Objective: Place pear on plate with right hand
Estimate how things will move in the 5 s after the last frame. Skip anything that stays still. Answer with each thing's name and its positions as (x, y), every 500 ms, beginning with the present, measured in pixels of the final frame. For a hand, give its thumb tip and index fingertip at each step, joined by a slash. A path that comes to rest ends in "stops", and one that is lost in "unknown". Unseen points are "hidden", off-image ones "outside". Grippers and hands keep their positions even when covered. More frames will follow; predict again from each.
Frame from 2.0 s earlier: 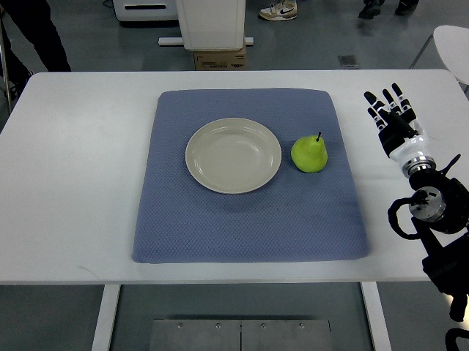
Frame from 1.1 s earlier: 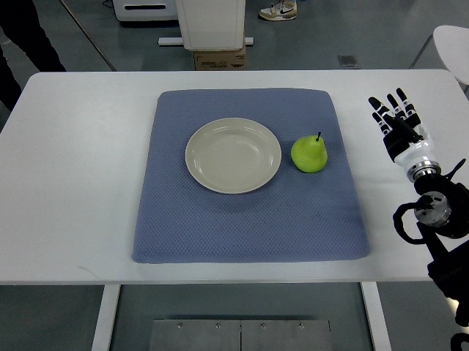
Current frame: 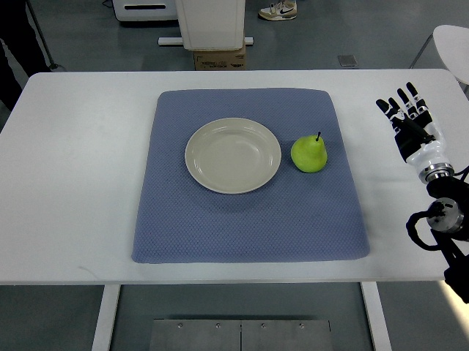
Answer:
right robot hand: (394, 118)/(409, 83) (398, 123)/(412, 92) (391, 134)/(408, 91) (352, 131)/(382, 85) (324, 143)/(353, 91) (304, 153)/(329, 96) (298, 160)/(320, 101) (292, 166)/(313, 106) (290, 168)/(309, 110) (289, 169)/(303, 121) (288, 159)/(292, 134)

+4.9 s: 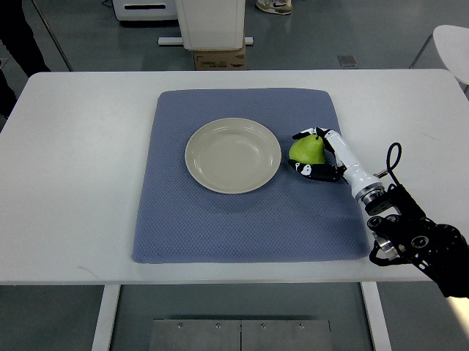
green pear: (307, 152) (303, 138) (268, 114) (230, 124) (237, 145) (238, 158) stops
right robot hand: (289, 162)/(293, 137) (284, 148)/(289, 124) (249, 125)/(252, 98) (211, 138)/(211, 110) (218, 158)/(217, 132) (220, 171)/(218, 145) (223, 173)/(219, 129) (220, 179)/(222, 114) (236, 176)/(239, 109) (267, 152)/(283, 92) (298, 129)/(327, 75)

